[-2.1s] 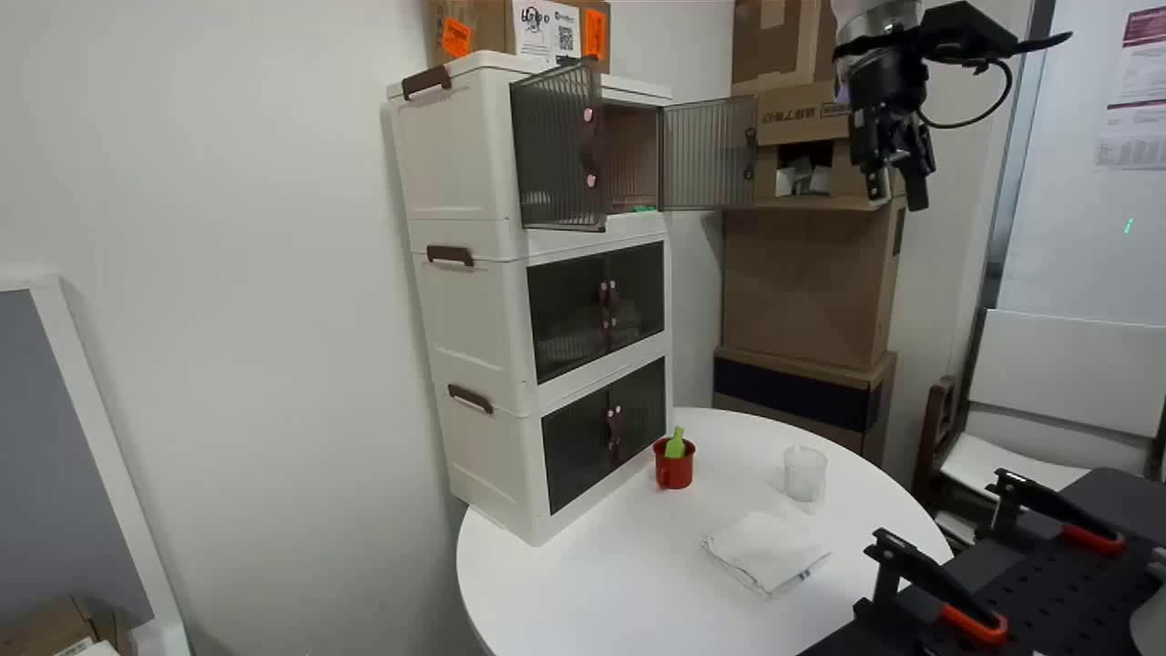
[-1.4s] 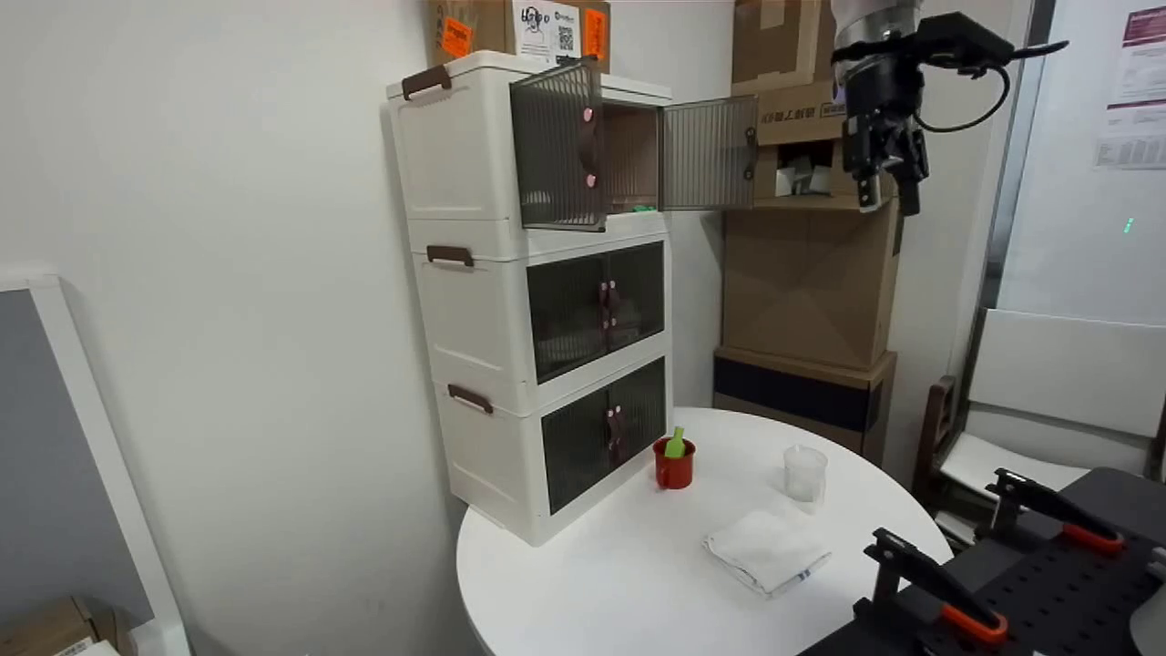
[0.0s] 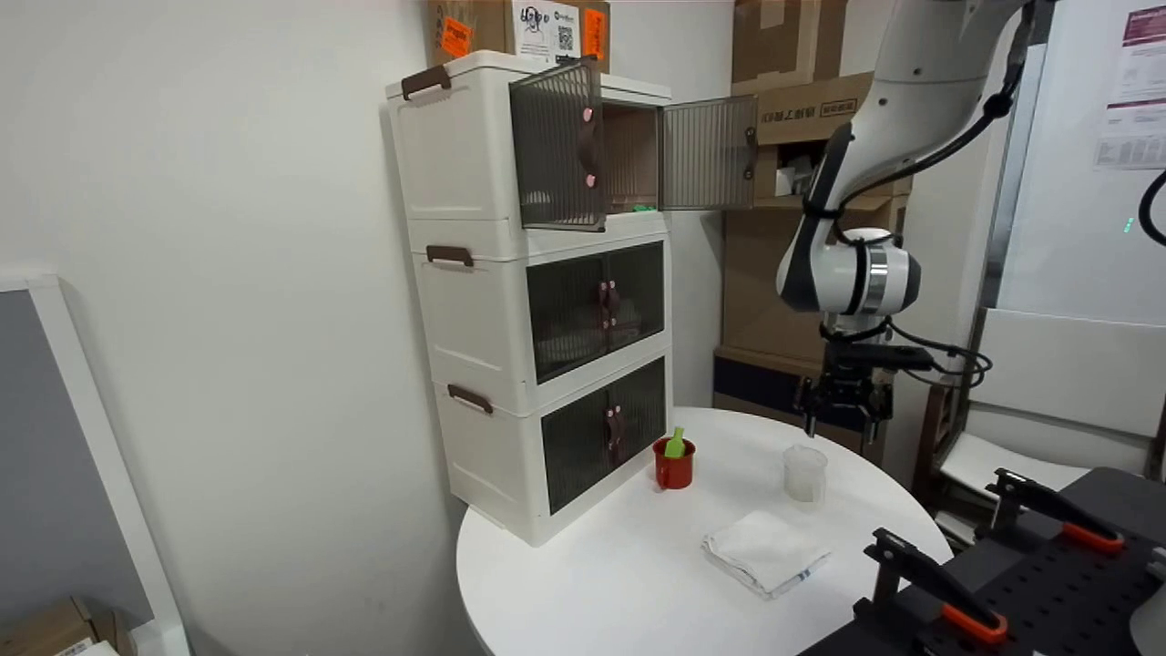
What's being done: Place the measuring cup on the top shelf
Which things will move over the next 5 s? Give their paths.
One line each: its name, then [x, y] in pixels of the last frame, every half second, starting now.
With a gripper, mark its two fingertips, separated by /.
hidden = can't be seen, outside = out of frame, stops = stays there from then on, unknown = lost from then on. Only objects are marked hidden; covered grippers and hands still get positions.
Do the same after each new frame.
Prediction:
translucent measuring cup: [803, 476] [803, 476] [803, 476] [803, 476] [803, 476] [803, 475] [803, 474] [803, 473] [802, 462] [798, 444] [779, 427]
gripper: [866, 438]/[813, 434] [848, 469]/[799, 466] [838, 475]/[791, 472] [823, 484]/[797, 482] [821, 486]/[798, 485] [830, 485]/[786, 482] [816, 490]/[791, 488] [812, 492]/[799, 491] [818, 482]/[806, 482] [843, 451]/[833, 450] [829, 432]/[821, 432]

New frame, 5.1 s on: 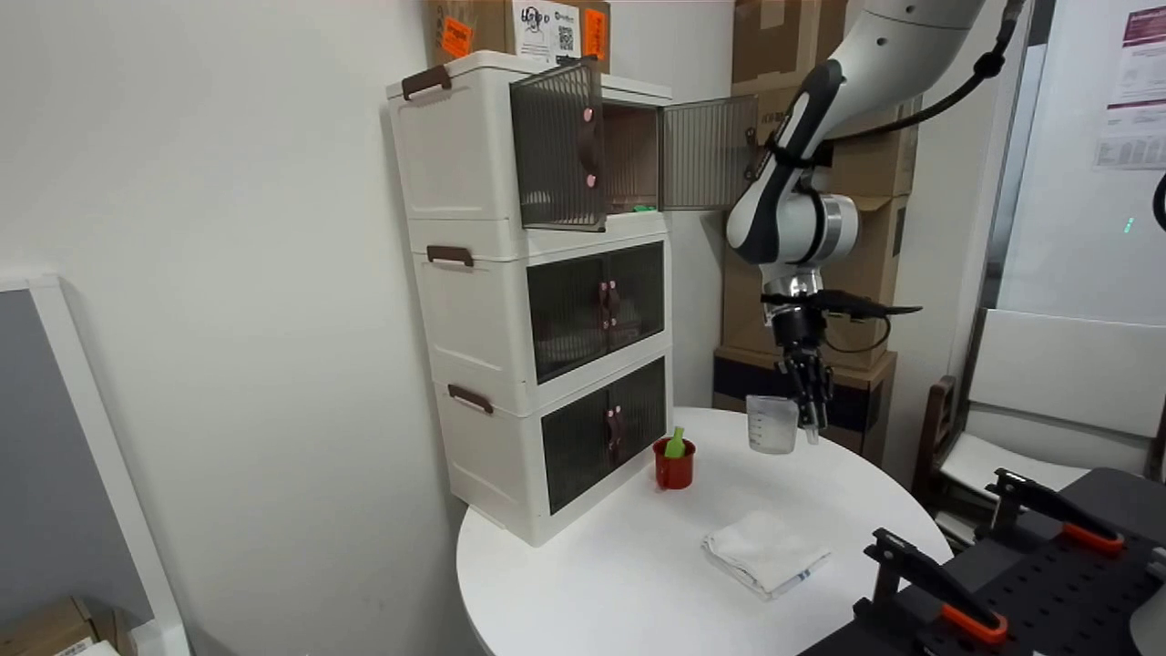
translucent measuring cup: [774, 425] [736, 352] [697, 279] [683, 253] [680, 251] [671, 241] [654, 198] [642, 162] [622, 151] [599, 158] hidden
gripper: [824, 429]/[816, 429] [768, 381]/[760, 382] [715, 310]/[708, 306] [708, 283]/[701, 276] [709, 285]/[702, 279] [695, 273]/[688, 267] [673, 227]/[666, 220] [659, 192]/[653, 184] [631, 174]/[625, 164] [612, 182]/[605, 171] [599, 198]/[591, 188]

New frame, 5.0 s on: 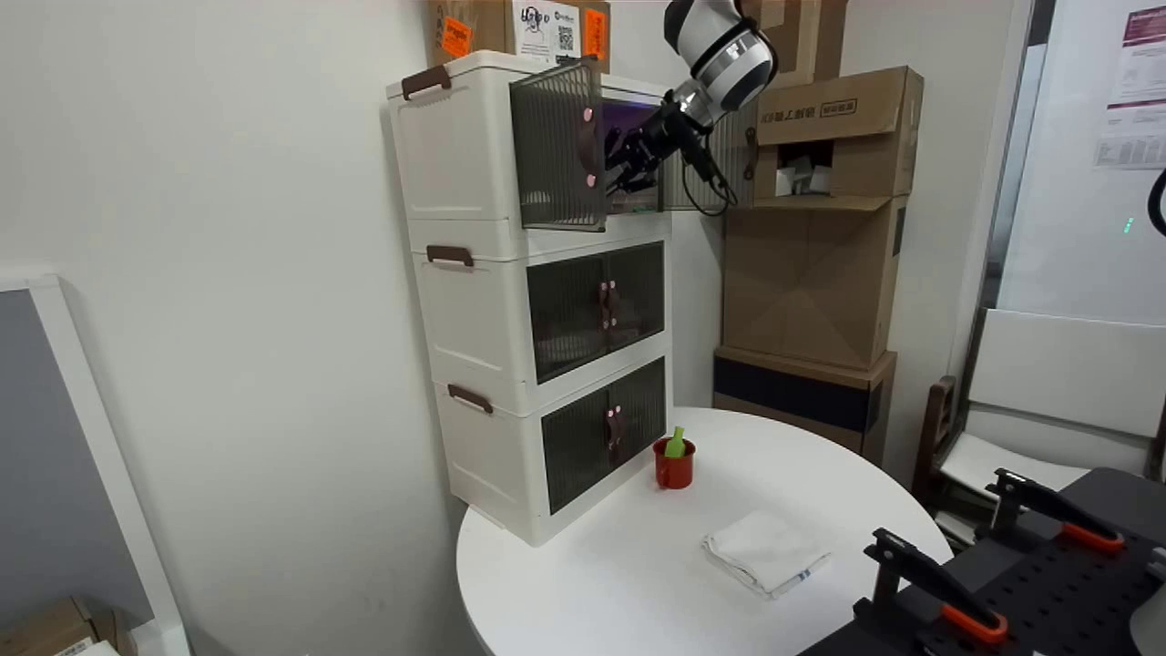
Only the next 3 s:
gripper: [599, 198]/[591, 188] [589, 213]/[581, 205] [590, 215]/[579, 207] [595, 212]/[566, 190] [610, 218]/[576, 195] [643, 231]/[608, 217] [713, 239]/[679, 231]

